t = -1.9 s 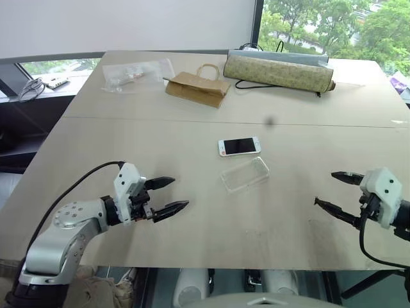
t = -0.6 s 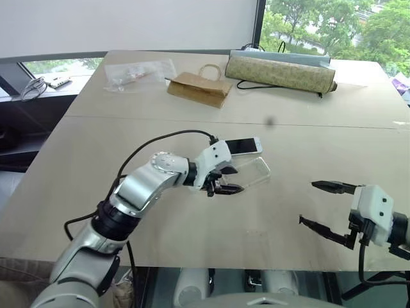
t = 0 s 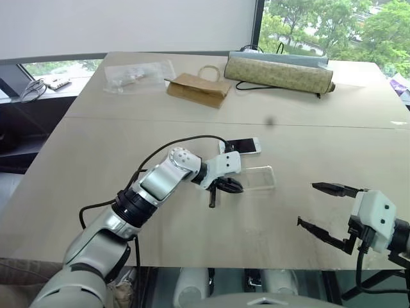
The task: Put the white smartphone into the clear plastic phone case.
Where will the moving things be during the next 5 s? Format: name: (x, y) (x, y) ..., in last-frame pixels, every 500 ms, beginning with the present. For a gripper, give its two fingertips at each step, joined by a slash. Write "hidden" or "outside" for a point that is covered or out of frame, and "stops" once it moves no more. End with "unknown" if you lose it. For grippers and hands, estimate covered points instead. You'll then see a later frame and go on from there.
white smartphone: (240, 146) (240, 146) (240, 146) (240, 146) (236, 147) (232, 147) (229, 148) (231, 153) (237, 162) (246, 173) (254, 178)
clear plastic phone case: (250, 179) (241, 179) (238, 180) (238, 180) (236, 179) (233, 179) (231, 180) (231, 180) (234, 179) stops
left gripper: (242, 187)/(243, 191) (231, 186)/(231, 189) (227, 171)/(230, 195) (203, 159)/(214, 187) (192, 154)/(206, 180) (188, 153)/(204, 177) (181, 155)/(201, 179) (177, 157)/(196, 181) (181, 162)/(197, 186) (185, 167)/(198, 191) (189, 167)/(201, 193)
right gripper: (311, 185)/(298, 221) (311, 180)/(296, 216) (299, 159)/(286, 189) (265, 131)/(255, 155) (251, 132)/(246, 154) (245, 136)/(242, 155) (243, 139)/(240, 157) (244, 143)/(241, 161) (251, 151)/(249, 173) (260, 161)/(259, 184) (268, 167)/(267, 189)

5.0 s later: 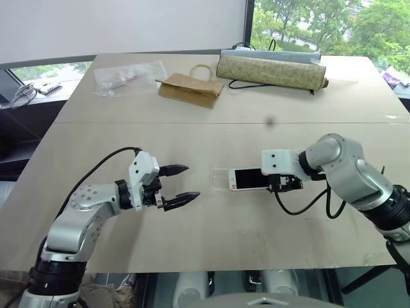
white smartphone: (254, 178) (249, 175) (246, 176) (245, 177) (244, 179) stops
left gripper: (189, 167)/(201, 193) (189, 167)/(201, 192) (189, 166)/(201, 191) (190, 166)/(202, 191) (190, 166)/(202, 191) (191, 169)/(199, 188) (205, 177)/(207, 182) (209, 181)/(209, 183) stops
right gripper: (268, 167)/(267, 189) (262, 164)/(261, 185) (260, 165)/(259, 186) (258, 165)/(258, 188) (257, 164)/(257, 193) (244, 163)/(241, 182) (237, 168)/(236, 173) (232, 172)/(232, 175) (229, 176)/(229, 179) (230, 173)/(230, 175) (233, 184)/(233, 187)

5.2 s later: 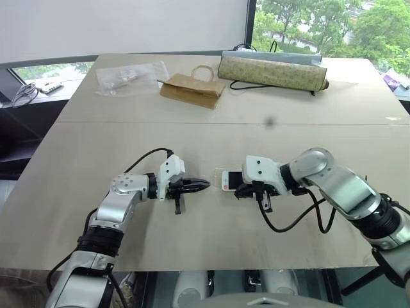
right gripper: (235, 192)/(235, 195) (244, 192)/(244, 195) (227, 186)/(227, 189) (229, 172)/(229, 175) (227, 175)/(227, 179) (227, 175)/(228, 178) (233, 172)/(233, 174) (246, 169)/(246, 172) (276, 172)/(277, 175) (272, 176)/(272, 178) (262, 178)/(263, 181)

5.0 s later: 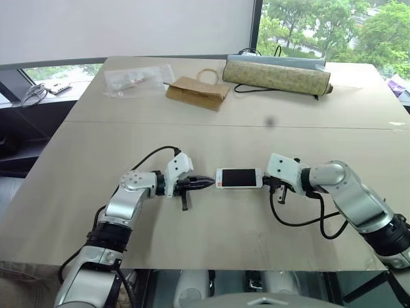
left gripper: (215, 180)/(215, 182) (219, 180)/(219, 181) (224, 179)/(224, 180) (225, 177)/(225, 179) (225, 176)/(225, 178) (225, 175)/(225, 178) (224, 175)/(224, 178) (222, 178)/(222, 181) (222, 180)/(222, 183) (224, 179)/(224, 182) (227, 179)/(227, 181)
right gripper: (262, 178)/(263, 181) (266, 177)/(267, 180) (271, 175)/(272, 178) (275, 176)/(275, 178) (267, 174)/(267, 176) (259, 172)/(259, 174) (252, 171)/(252, 174) (248, 173)/(248, 176) (246, 174)/(246, 177) (247, 172)/(247, 175) (253, 173)/(253, 175)

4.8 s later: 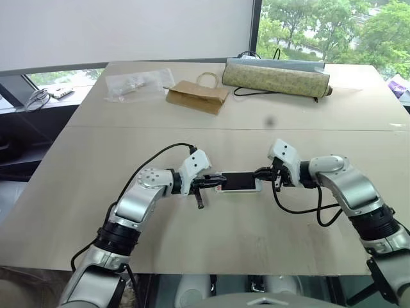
right gripper: (253, 173)/(253, 175) (254, 173)/(254, 176) (255, 173)/(255, 176) (259, 183)/(259, 185) (253, 184)/(253, 187) (250, 179)/(250, 181) (249, 182)/(249, 185) (249, 187)/(249, 190) (248, 191)/(248, 194) (249, 189)/(249, 192) (250, 186)/(250, 189)

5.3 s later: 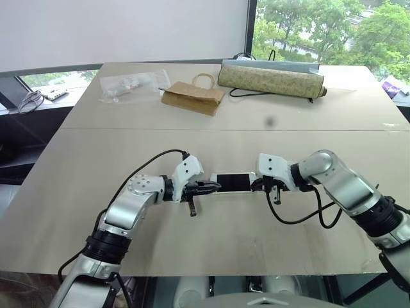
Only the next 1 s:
left gripper: (222, 185)/(222, 187) (208, 174)/(214, 183) (188, 163)/(205, 184)
right gripper: (251, 185)/(251, 188) (264, 179)/(256, 194) (286, 175)/(269, 198)

